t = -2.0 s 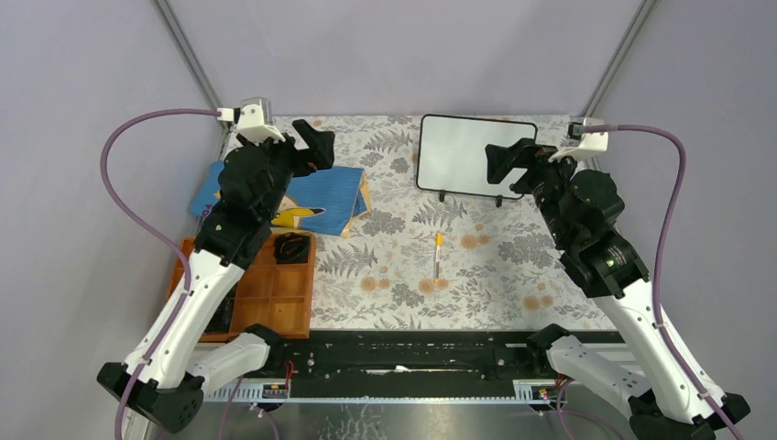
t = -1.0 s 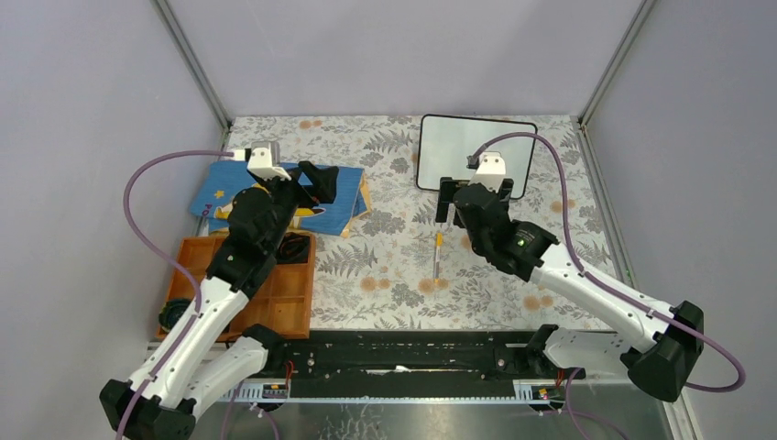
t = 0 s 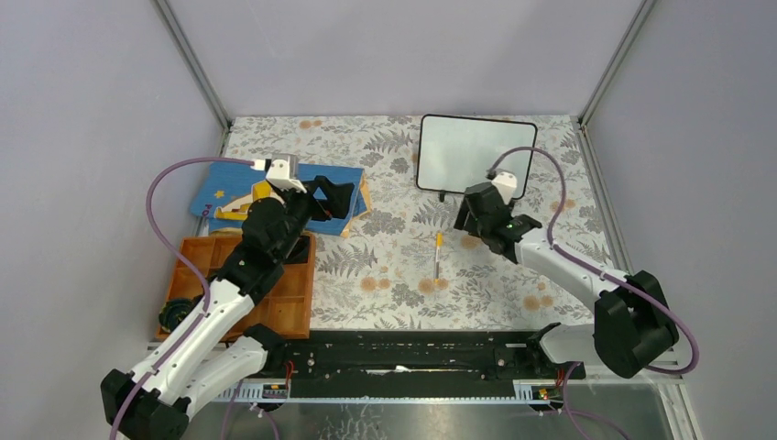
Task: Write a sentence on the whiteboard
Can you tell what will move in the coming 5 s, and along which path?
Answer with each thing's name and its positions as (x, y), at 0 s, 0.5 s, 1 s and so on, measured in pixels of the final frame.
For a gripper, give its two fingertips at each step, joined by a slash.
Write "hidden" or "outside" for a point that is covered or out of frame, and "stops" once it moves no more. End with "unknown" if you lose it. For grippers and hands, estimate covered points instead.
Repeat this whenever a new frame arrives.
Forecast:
black-framed whiteboard: (476, 157) (476, 157) (476, 157) (476, 157) (476, 157) (476, 157) (475, 156) (464, 166) (451, 182) (440, 195) (430, 198)
robot's left gripper: (322, 182)/(353, 184) (325, 183)/(356, 185) (326, 184)/(358, 186) (328, 184)/(359, 187) (328, 185)/(360, 188) (329, 185)/(360, 188) (329, 185)/(361, 188) (333, 187)/(364, 190) (338, 188)/(368, 193) (342, 191)/(372, 196) (343, 192)/(374, 197)
robot's right gripper: (460, 219)/(485, 225) (481, 205)/(507, 214) (486, 207)/(507, 214) (486, 200)/(505, 206) (489, 200)/(504, 205) (493, 202)/(501, 205) (494, 203)/(499, 205) (485, 213)/(489, 214) (471, 233)/(476, 233) (465, 245)/(469, 245) (460, 245)/(464, 244)

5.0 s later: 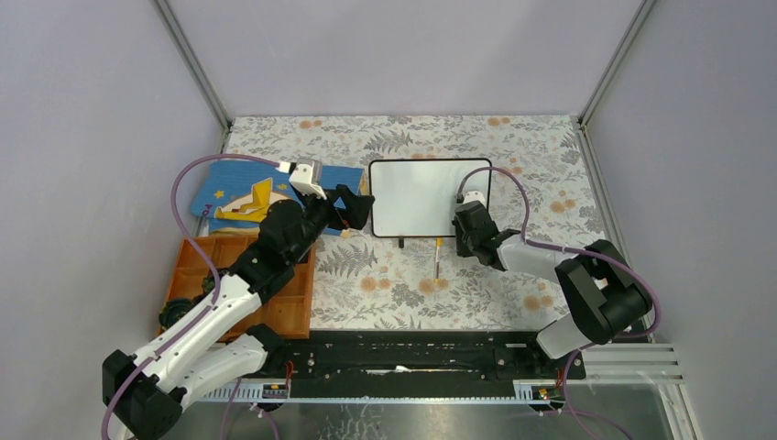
white marker pen: (437, 256) (437, 256) (437, 256) (437, 256) (437, 256) hidden hidden hidden hidden hidden (446, 277)
robot's left gripper: (343, 192)/(374, 197) (344, 192)/(374, 197) (343, 191)/(374, 196) (339, 192)/(371, 196) (339, 194)/(371, 197) (326, 192)/(359, 190) stops
robot's right gripper: (459, 245)/(464, 244) (451, 249)/(472, 246) (456, 242)/(485, 238) (447, 223)/(485, 222) (432, 231)/(468, 230) (428, 263)/(461, 264) (434, 259)/(451, 261) (438, 262)/(448, 263) (442, 271)/(446, 270) (442, 286)/(456, 284) (442, 281)/(453, 279)

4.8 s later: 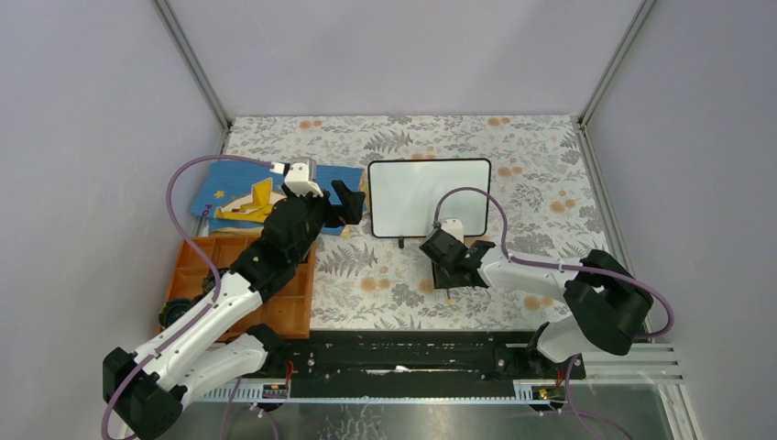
white marker pen: (446, 277) (447, 278) (449, 278) (428, 250) (410, 236) (408, 236) (407, 236) (406, 242) (404, 241) (408, 241) (412, 242)
yellow marker cap: hidden hidden hidden (419, 227) (403, 214) (402, 213) (402, 213) (402, 217) (397, 216) (396, 213) (395, 210)
robot's left gripper: (332, 193)/(364, 193) (332, 193)/(364, 193) (328, 191)/(360, 191) (342, 192)/(369, 203) (383, 194)/(399, 210) (404, 204)/(411, 213) (410, 212)/(412, 215) (409, 215)/(410, 215) stops
robot's right gripper: (440, 281)/(452, 279) (443, 278)/(451, 277) (450, 279)/(450, 279) (427, 250)/(427, 250) (409, 237)/(409, 237) (407, 238)/(407, 238) (407, 236)/(407, 236) (401, 242)/(409, 230) (394, 237)/(398, 231) (398, 238)/(398, 237) (404, 238)/(404, 238)

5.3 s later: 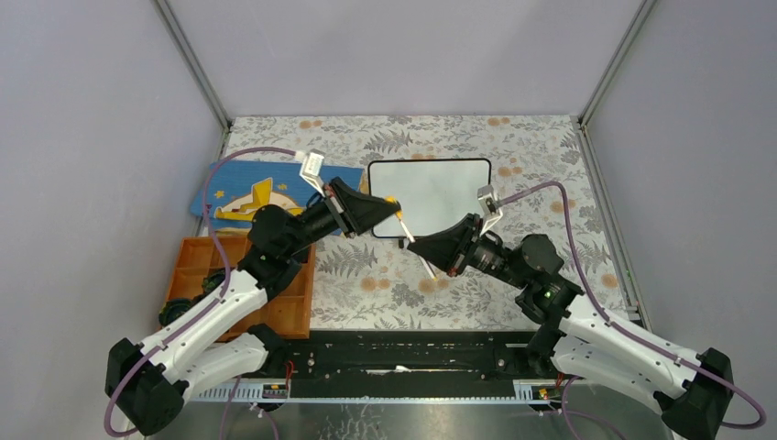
white marker pen: (414, 242) (432, 252) (454, 243) (452, 246) (450, 246) (448, 246) (439, 248) (424, 251) (408, 254) (408, 256) (407, 249)
yellow marker cap: (395, 208) (381, 200) (371, 239) (370, 265) (371, 268) stops
robot's left gripper: (400, 204)/(401, 204) (385, 184)/(385, 184) (373, 243)/(374, 243) (371, 271)/(372, 271) (371, 273)/(376, 273) (366, 265)/(382, 264) (362, 218)/(384, 222) (394, 227)/(401, 240) (398, 231)/(398, 239) (398, 233)/(398, 236) (395, 228)/(395, 228)
robot's right gripper: (410, 242)/(410, 242) (427, 241)/(427, 241) (450, 237)/(450, 237) (447, 240)/(447, 240) (447, 240)/(447, 240) (444, 242)/(445, 242) (428, 241)/(428, 241) (401, 247)/(401, 247) (398, 248)/(398, 248) (397, 249)/(397, 249) (395, 251)/(400, 233)

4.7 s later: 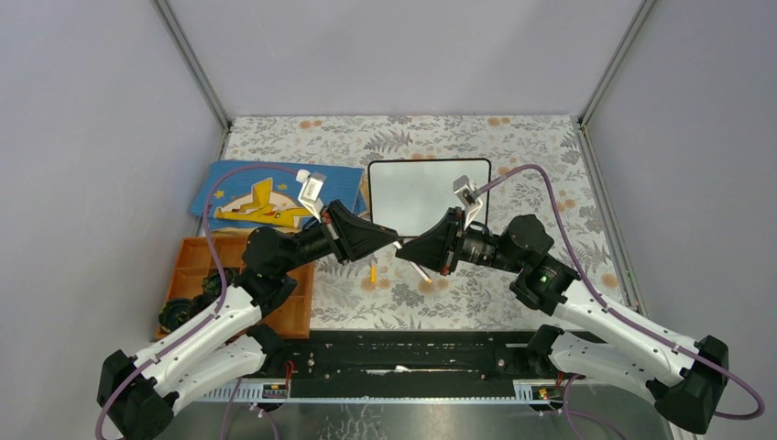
white marker pen: (408, 256) (407, 246) (383, 200) (380, 193) stops
robot's left gripper: (398, 234)/(398, 234) (390, 220)/(390, 220) (354, 183)/(354, 183) (347, 173)/(347, 173) stops
robot's right gripper: (397, 249)/(397, 248) (395, 244)/(403, 224) (391, 209)/(395, 196) (381, 186)/(381, 178) (373, 188)/(374, 183) stops

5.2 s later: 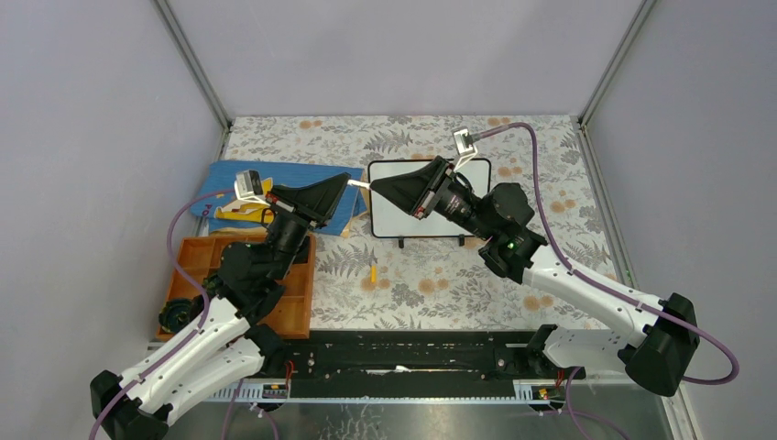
white marker pen: (380, 188) (380, 188) (378, 186) (378, 186) (378, 186) (399, 194) (424, 203) (449, 213) (459, 222) stops
robot's left gripper: (348, 174)/(348, 174) (348, 174)/(348, 174) (345, 173)/(345, 173) (345, 173)/(345, 173) (346, 173)/(346, 173) (348, 175)/(345, 173) (323, 188)/(330, 187) (310, 191)/(341, 196) (335, 195)/(367, 208) (344, 194)/(375, 203) (356, 198)/(384, 204)
robot's right gripper: (372, 182)/(373, 181) (371, 184)/(373, 182) (371, 185)/(372, 183) (373, 183)/(374, 182) (373, 183)/(374, 182) (374, 184)/(375, 183) (413, 185)/(415, 183) (443, 208)/(447, 207) (454, 217)/(458, 216) stops

